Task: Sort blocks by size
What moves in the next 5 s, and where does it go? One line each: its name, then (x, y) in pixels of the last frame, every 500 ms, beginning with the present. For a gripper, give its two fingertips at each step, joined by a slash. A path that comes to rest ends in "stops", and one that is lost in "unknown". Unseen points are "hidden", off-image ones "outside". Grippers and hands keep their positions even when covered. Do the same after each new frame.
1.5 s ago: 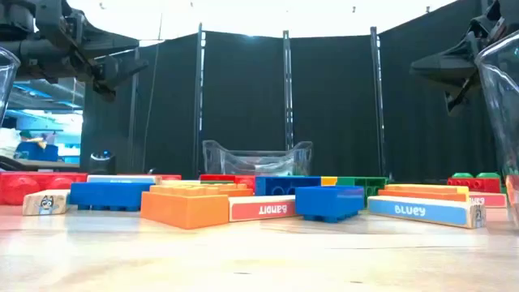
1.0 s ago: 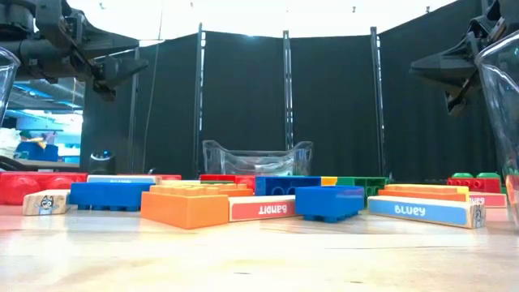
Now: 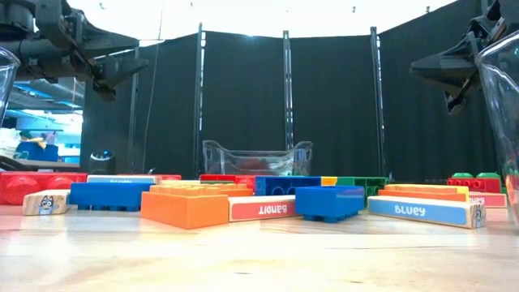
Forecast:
small red brick: (474, 186) (474, 186) (474, 186) (474, 186) (474, 186) (474, 186) (474, 186) (474, 186) (427, 138) (331, 100) (276, 142)
robot's left gripper: (146, 60)/(136, 40) (141, 37)/(129, 11) (135, 46)/(132, 22) (133, 50)/(132, 26) (133, 51)/(132, 27) (134, 53)/(133, 29) (134, 53)/(133, 29) (135, 55)/(134, 32) (136, 60)/(137, 37) stops
robot's right gripper: (410, 61)/(408, 66) (409, 55)/(408, 59) outside/(422, 4) outside (447, 45)/(449, 46) (476, 96)/(495, 95) (458, 149)/(490, 148) (465, 188)/(488, 184) (452, 172)/(462, 171) (306, 87)/(313, 91) (264, 102)/(276, 107)

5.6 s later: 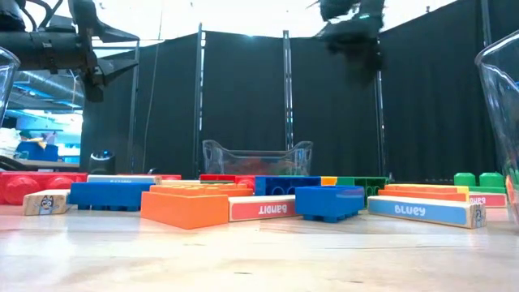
robot's right gripper: (354, 78)/(365, 87) (444, 113)/(455, 118) (478, 165)/(487, 166) (499, 193)/(505, 192) (456, 111)/(460, 116) outside outside outside/(500, 44) (393, 120)/(405, 122) (400, 160)/(413, 163) (399, 186)/(412, 187)

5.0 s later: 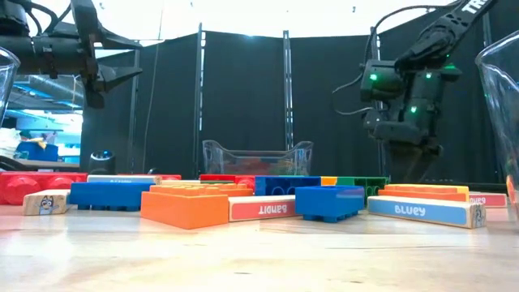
robot's right gripper: (399, 186)/(412, 187) (404, 185)/(404, 185) (398, 154)/(404, 157) (416, 183)/(426, 182) (420, 191)/(424, 190) (343, 101)/(348, 106) (220, 43)/(222, 54) outside outside outside (283, 23)/(278, 47)

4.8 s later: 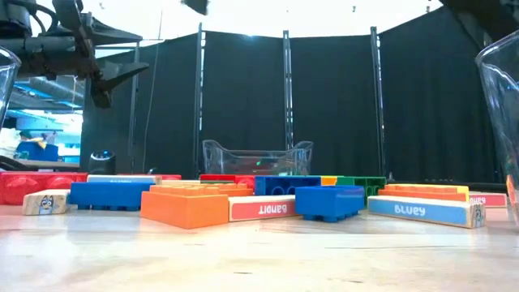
yellow brick: (331, 184) (331, 184) (322, 182) (325, 187) (312, 161) (285, 123) (264, 101) hidden hidden hidden hidden
dark green brick: (362, 189) (362, 189) (368, 189) (374, 189) stops
orange brick: (423, 200) (423, 200) (426, 200) (440, 201) stops
robot's left gripper: (146, 64)/(141, 38) (147, 64)/(140, 37) (147, 69)/(141, 42) (147, 76)/(142, 50) stops
robot's right gripper: outside (323, 66)/(311, 84) (343, 171)/(325, 172) (332, 184)/(326, 184) (323, 167)/(322, 167) (281, 104)/(281, 104) (279, 96)/(279, 96) (275, 99)/(278, 100) (290, 104)/(292, 108) (276, 139)/(292, 148) (278, 159)/(294, 163)

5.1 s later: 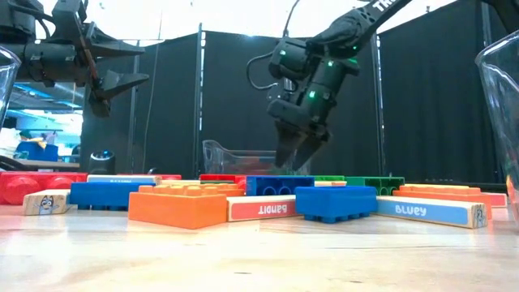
light green brick: hidden hidden hidden (319, 65) (436, 2) hidden hidden hidden hidden hidden hidden
dark green brick: (357, 183) (357, 183) (357, 183) (357, 183) (357, 183) (357, 183) (357, 183) (357, 183) (357, 183) (337, 162) (304, 126)
light green brick: (328, 181) (328, 181) (328, 181) (328, 181) (328, 181) (328, 181) (328, 181) (328, 181) (328, 181) (322, 181) (312, 181)
robot's left gripper: (147, 75)/(142, 50) (147, 82)/(143, 57) (147, 81)/(143, 57) (147, 81)/(143, 57) (147, 82)/(143, 57) (147, 82)/(143, 58) (147, 81)/(143, 57) (147, 82)/(143, 58) (147, 92)/(144, 69) (146, 101)/(145, 79) (146, 101)/(145, 79)
robot's right gripper: (278, 160)/(295, 164) (279, 171)/(295, 174) (288, 186)/(298, 186) (284, 117)/(293, 121) outside outside outside (366, 82)/(359, 83) (370, 156)/(356, 154) (375, 180)/(368, 177) (343, 144)/(342, 144)

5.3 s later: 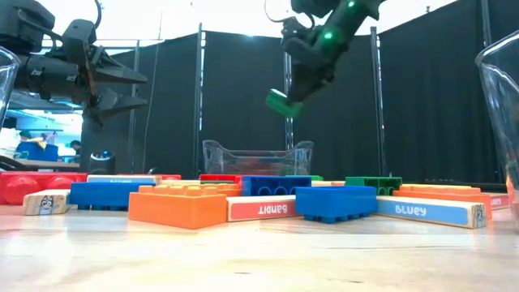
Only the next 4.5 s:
light green brick: (307, 181) (307, 181) (307, 181) (307, 181) (307, 181) (307, 181) (302, 147) hidden hidden hidden
robot's right gripper: (286, 97)/(289, 98) (257, 119)/(267, 122) (285, 86)/(294, 90) (298, 108)/(307, 114) (295, 155)/(309, 157) (300, 192)/(313, 190) (300, 145)/(308, 147) outside/(443, 4) outside outside

